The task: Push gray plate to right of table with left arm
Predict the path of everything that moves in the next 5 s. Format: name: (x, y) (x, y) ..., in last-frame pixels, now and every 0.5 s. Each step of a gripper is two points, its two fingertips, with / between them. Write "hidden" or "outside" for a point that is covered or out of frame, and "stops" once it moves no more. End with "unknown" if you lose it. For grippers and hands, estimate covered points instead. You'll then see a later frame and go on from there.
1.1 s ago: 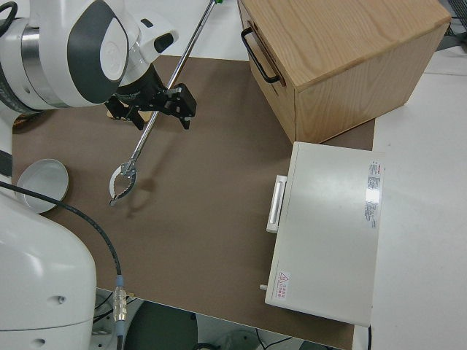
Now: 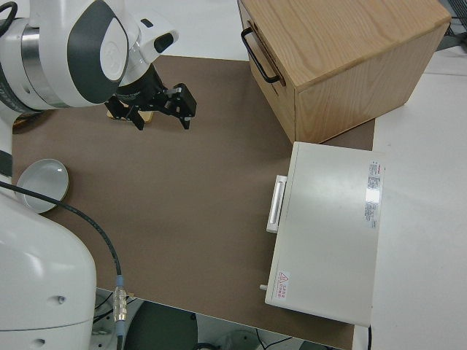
gray plate: (42, 186) (42, 186) (42, 186) (42, 186) (42, 186) (42, 186) (44, 186) (46, 187) (49, 188) (62, 190) (75, 192)
left gripper: outside outside outside outside outside (34, 187)/(36, 183) (32, 187)/(34, 183) (31, 187)/(33, 183) (31, 187)/(33, 183) (43, 190)/(45, 186) (55, 194)/(57, 189)

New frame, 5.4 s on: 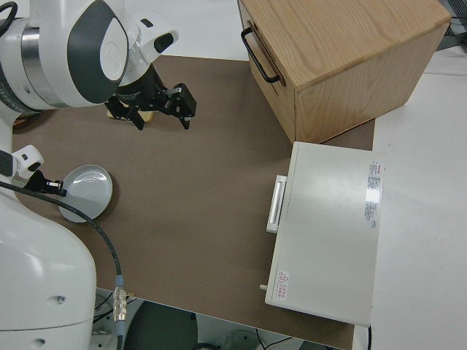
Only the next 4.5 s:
gray plate: (85, 193) (106, 197) (127, 201) (142, 204) (147, 205) (152, 206) stops
left gripper: (64, 196)/(66, 192) (84, 201)/(86, 197) (104, 206)/(105, 202) (116, 205)/(118, 201) (116, 194)/(117, 190) (115, 182)/(117, 178) outside outside outside outside

